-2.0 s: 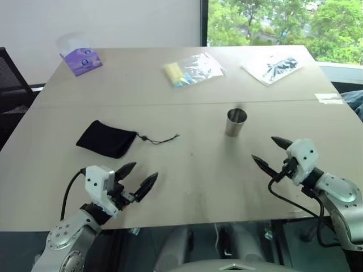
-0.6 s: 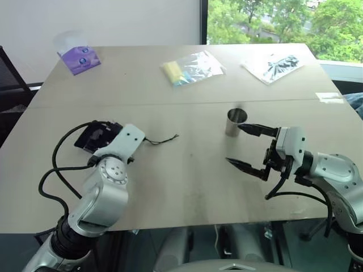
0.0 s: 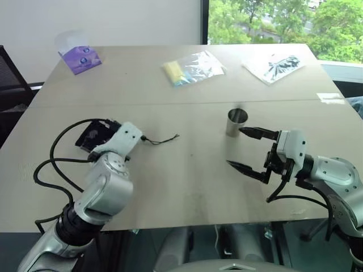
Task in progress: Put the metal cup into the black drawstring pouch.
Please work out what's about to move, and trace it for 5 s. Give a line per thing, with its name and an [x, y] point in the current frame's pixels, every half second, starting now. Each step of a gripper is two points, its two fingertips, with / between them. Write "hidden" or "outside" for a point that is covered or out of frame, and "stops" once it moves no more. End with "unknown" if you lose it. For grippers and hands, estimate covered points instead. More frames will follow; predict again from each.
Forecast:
black drawstring pouch: [107, 139] [105, 135] [108, 132] [112, 131] [117, 129] [140, 126] [147, 127] [149, 125] [152, 124] [157, 126] [165, 123]
metal cup: [236, 122] [236, 122] [236, 122] [236, 122] [237, 121] [217, 121] [185, 124] [175, 121] [176, 124] [181, 131] [177, 133]
left gripper: [92, 135]/[104, 130] [96, 131]/[103, 130] [105, 127]/[110, 128] [116, 125]/[120, 127] [122, 123]/[126, 125] [153, 124]/[155, 127] [160, 130]/[161, 133] [161, 124]/[162, 128] [164, 124]/[164, 128] [167, 129]/[167, 132] [179, 125]/[179, 128]
right gripper: [239, 129]/[226, 160] [241, 125]/[227, 155] [240, 118]/[227, 141] [236, 116]/[226, 130] [236, 115]/[232, 123] [219, 118]/[215, 126] [190, 119]/[186, 124] [182, 116]/[179, 119] [181, 121]/[177, 124] [181, 135]/[178, 138] [177, 138]/[173, 142]

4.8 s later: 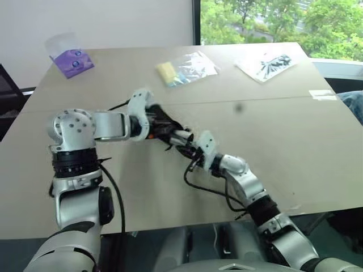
black drawstring pouch: [162, 124] [170, 121] [171, 110] [174, 112] [176, 120] [179, 134] [172, 131] [164, 125] [159, 115] [161, 106] [162, 104]
metal cup: [179, 137] [174, 128] hidden hidden hidden hidden hidden hidden hidden [159, 108] [159, 108]
left gripper: [174, 126]/[174, 129] [187, 123]/[187, 127] [187, 116]/[188, 120] [188, 110]/[189, 114] [187, 111]/[188, 115] [183, 117]/[185, 121] [175, 112]/[176, 116] [163, 105]/[164, 109] [150, 95]/[151, 98] [151, 86]/[152, 89] [153, 83]/[154, 86]
right gripper: [179, 142]/[175, 147] [174, 131]/[171, 135] [175, 118]/[172, 122] [174, 115]/[172, 119] [174, 119]/[171, 124] [173, 129]/[171, 134] [175, 104]/[164, 118] [180, 86]/[162, 108] [187, 108]/[172, 130] [184, 111]/[170, 131] [178, 110]/[164, 126]

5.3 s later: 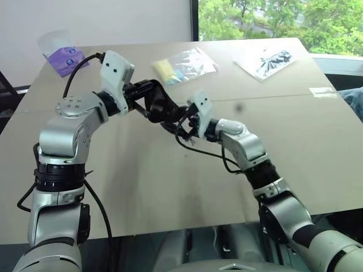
black drawstring pouch: [161, 104] [158, 101] [157, 101] [157, 101] [157, 105] [173, 112] [187, 116] [186, 115] [190, 116] [195, 120] [198, 125]
metal cup: [159, 108] [156, 106] [154, 105] [154, 106] [156, 107] [174, 112] [188, 116] [186, 115] [187, 114] hidden hidden
left gripper: [154, 83]/[155, 86] [150, 80]/[151, 83] [147, 79]/[149, 82] [147, 81]/[149, 84] [147, 90]/[149, 93] [161, 88]/[168, 95] [183, 75]/[199, 88] [200, 75]/[211, 86] [207, 84]/[211, 88] [198, 107]/[201, 111] [167, 113]/[181, 120]
right gripper: [174, 109]/[161, 124] [169, 118]/[164, 122] [169, 119]/[161, 130] [175, 115]/[167, 125] [196, 108]/[192, 113] [208, 84]/[207, 87] [206, 63]/[205, 68] [206, 62]/[205, 67] [219, 57]/[217, 62] [251, 77]/[249, 80] [276, 117]/[263, 127]

